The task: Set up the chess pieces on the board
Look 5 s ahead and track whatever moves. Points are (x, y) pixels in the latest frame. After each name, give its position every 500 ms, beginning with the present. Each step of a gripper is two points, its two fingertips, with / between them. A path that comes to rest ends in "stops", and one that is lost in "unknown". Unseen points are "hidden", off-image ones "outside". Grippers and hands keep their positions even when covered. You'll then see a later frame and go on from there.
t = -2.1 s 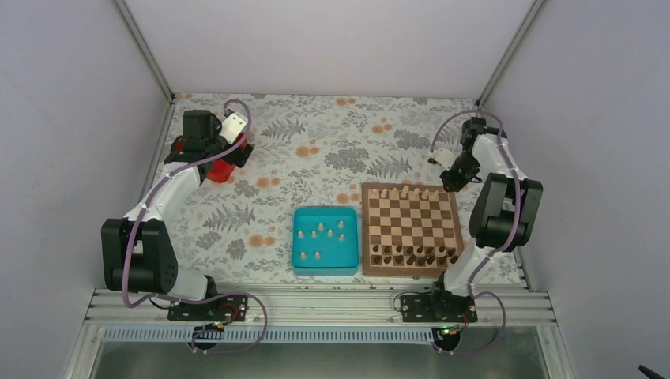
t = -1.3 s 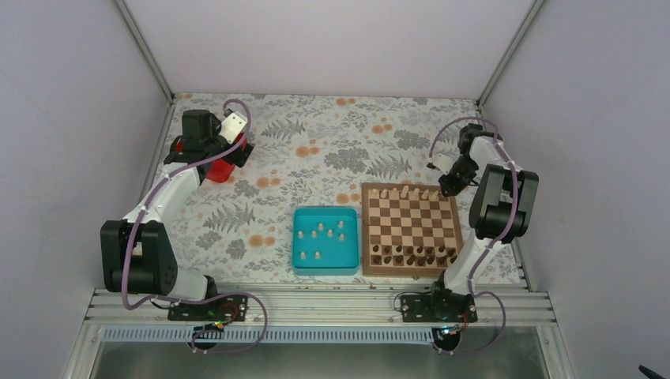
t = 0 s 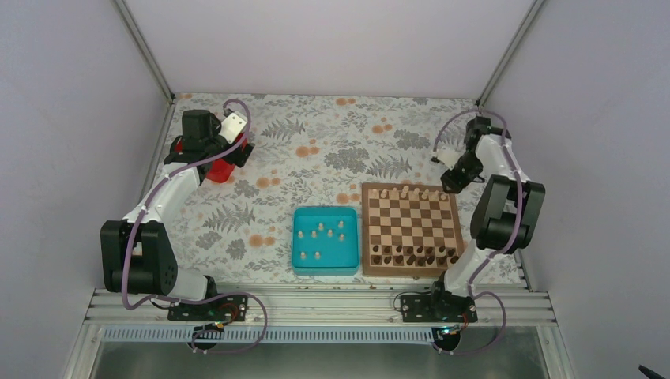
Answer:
robot's right gripper: (446, 192)/(455, 183) (379, 170)/(385, 154) (323, 223)/(321, 207) (308, 243)/(305, 229) (303, 244)/(301, 229) (302, 239)/(302, 236) (311, 217)/(311, 214) (367, 185)/(368, 182) (375, 199)/(376, 196) stops

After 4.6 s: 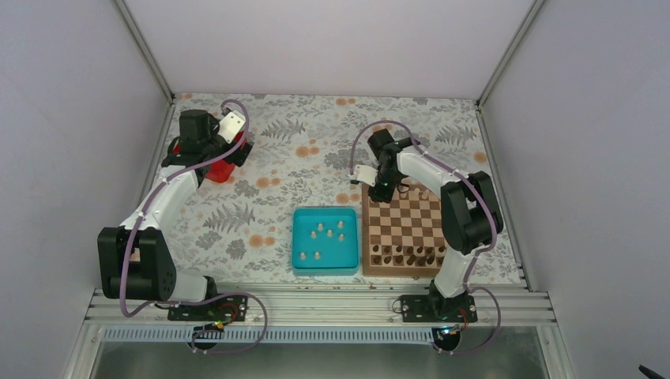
robot's right gripper: (375, 200)/(375, 198) (375, 202)/(376, 200) (375, 205)/(378, 200) (369, 189)/(372, 180) (322, 234)/(321, 222) (305, 258)/(301, 244) (304, 260)/(300, 247) (303, 260)/(301, 255) (307, 242)/(307, 239) (364, 184)/(365, 181) (386, 200)/(387, 198)

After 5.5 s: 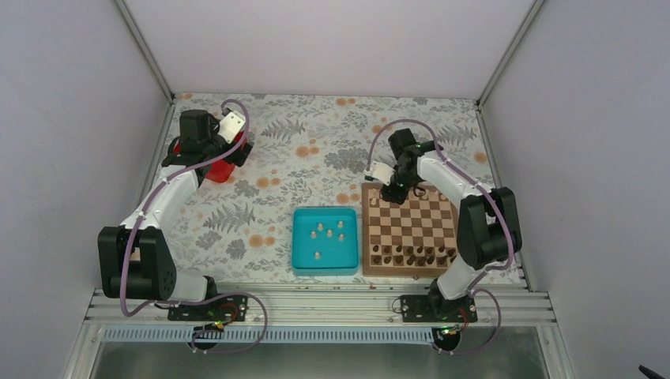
robot's right gripper: (385, 199)/(386, 197) (384, 203)/(386, 201) (384, 205)/(387, 199) (364, 191)/(368, 181) (327, 225)/(327, 215) (330, 236)/(329, 226) (329, 235)/(329, 229) (331, 226)/(331, 224) (383, 188)/(384, 186) (397, 199)/(398, 197) (396, 201)/(397, 199)

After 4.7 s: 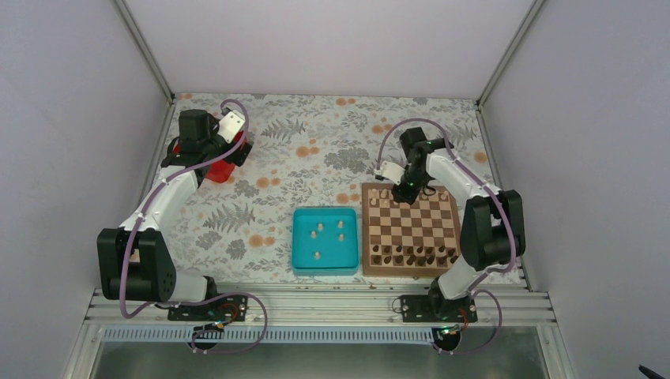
robot's right gripper: (397, 200)/(398, 198) (396, 201)/(397, 199) (395, 203)/(398, 199) (393, 188)/(397, 180) (337, 222)/(337, 209) (343, 241)/(343, 230) (342, 243)/(342, 233) (344, 233)/(345, 230) (396, 192)/(398, 190) (406, 203)/(408, 201) (406, 203)/(408, 202)

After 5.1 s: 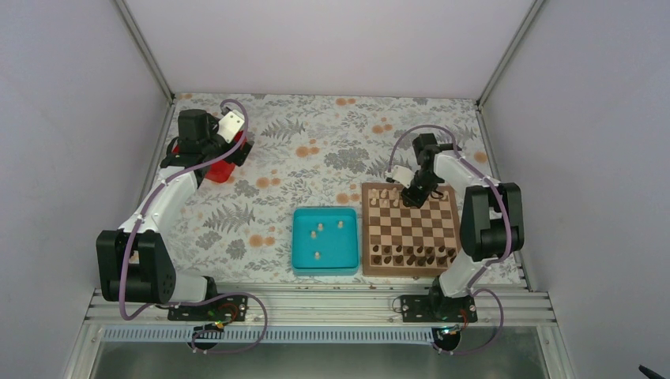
robot's right gripper: (406, 204)/(407, 203) (405, 206)/(409, 201) (363, 198)/(366, 186) (320, 229)/(319, 217) (312, 237)/(311, 225) (315, 242)/(314, 231) (313, 239)/(313, 237) (337, 200)/(337, 198) (413, 193)/(414, 191) (416, 205)/(417, 203) (417, 204)/(419, 202)

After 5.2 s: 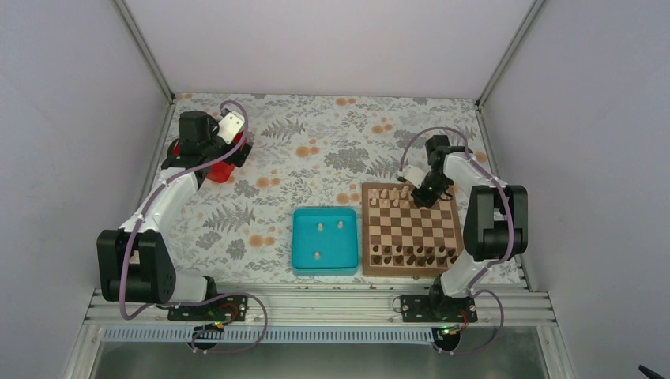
robot's right gripper: (417, 205)/(419, 203) (416, 207)/(420, 202) (393, 188)/(398, 178) (328, 244)/(327, 231) (320, 260)/(317, 246) (318, 260)/(315, 249) (321, 248)/(321, 245) (401, 174)/(402, 172) (430, 202)/(432, 201) stops

